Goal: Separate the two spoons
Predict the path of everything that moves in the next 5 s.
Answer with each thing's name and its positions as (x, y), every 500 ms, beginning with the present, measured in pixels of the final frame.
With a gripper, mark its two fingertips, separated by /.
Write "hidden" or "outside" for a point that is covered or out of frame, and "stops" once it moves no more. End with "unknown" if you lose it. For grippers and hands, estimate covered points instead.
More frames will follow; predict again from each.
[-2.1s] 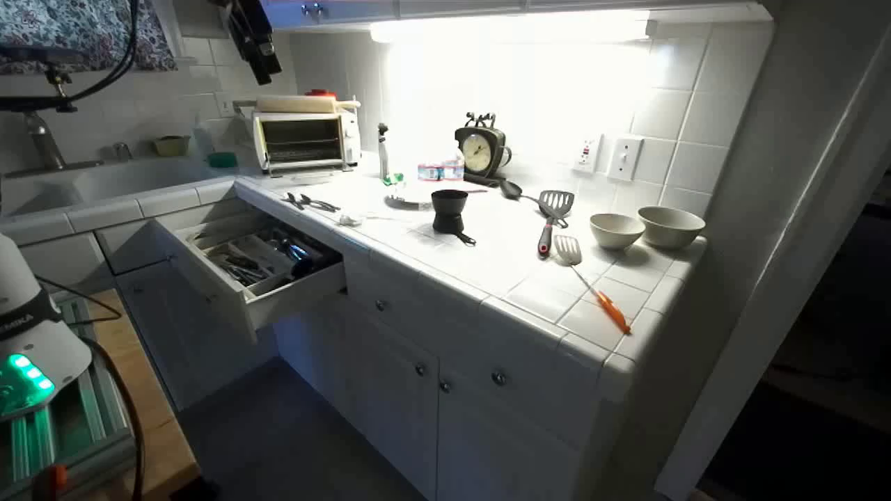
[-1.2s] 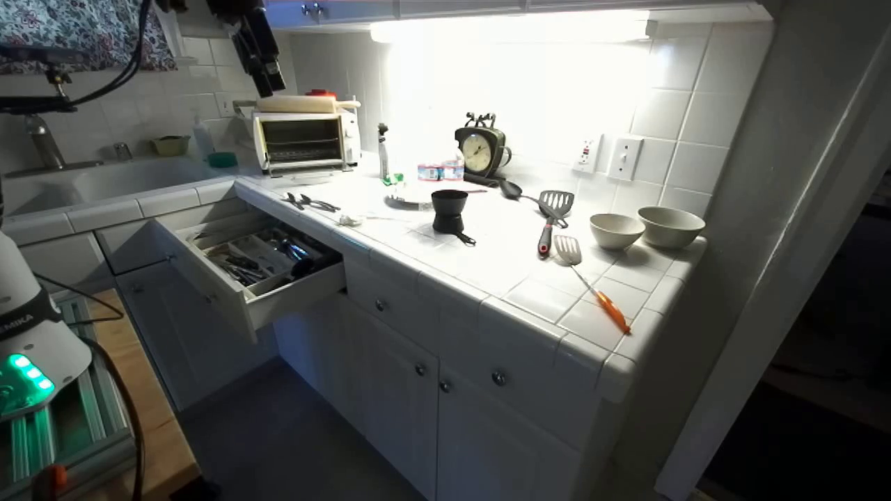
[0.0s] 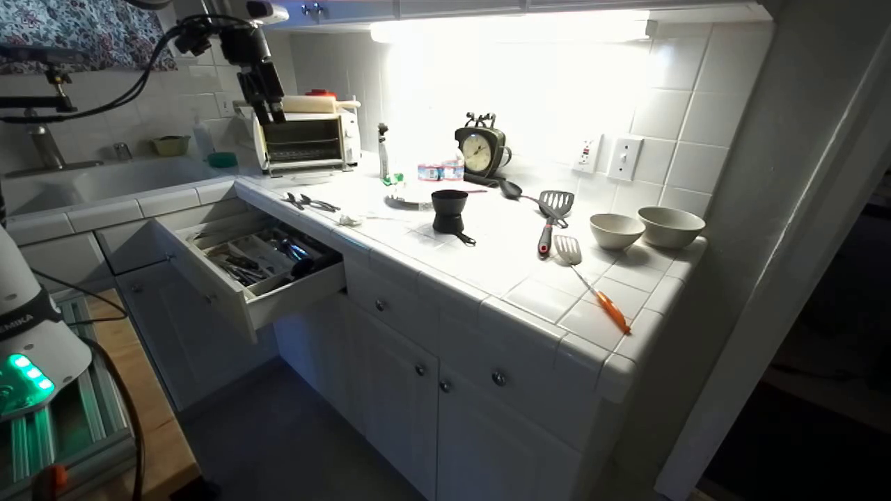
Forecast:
gripper: (282, 123)/(268, 125) (278, 139)/(273, 138) (284, 169)/(281, 160) (295, 174)/(292, 164) (295, 173)/(292, 163) (297, 174)/(294, 163) (300, 187)/(299, 174) (314, 195)/(311, 180) (324, 201)/(319, 187) (329, 204)/(325, 195) (332, 207)/(329, 200)

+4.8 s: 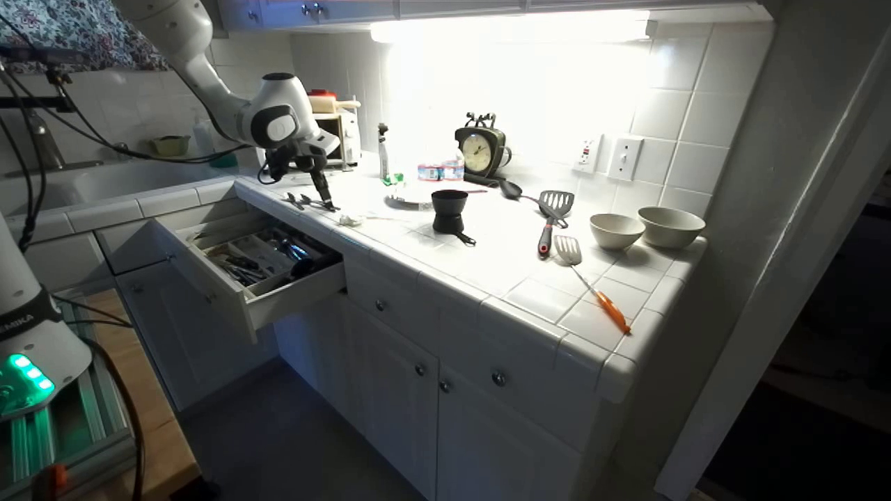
gripper: (330, 206)/(328, 200) (334, 207)/(331, 198) (338, 206)/(334, 196) (340, 206)/(336, 197) (341, 205)/(338, 200) (340, 203)/(340, 203) (339, 196)/(335, 189) (323, 193)/(316, 180) (318, 199)/(314, 190) (320, 199)/(319, 197) (320, 198)/(320, 198)

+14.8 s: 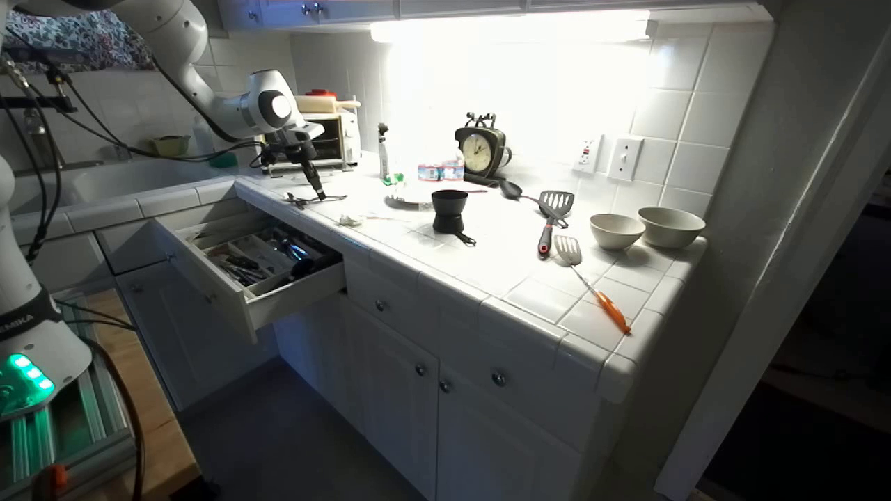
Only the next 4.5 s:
gripper: (324, 198)/(323, 197) (324, 198)/(323, 196) (324, 197)/(323, 196) (325, 192)/(325, 191) (335, 184)/(334, 183) (340, 191)/(340, 190) (338, 200)/(338, 199) (338, 204)/(337, 202) (339, 200)/(337, 193) (321, 183)/(319, 174)

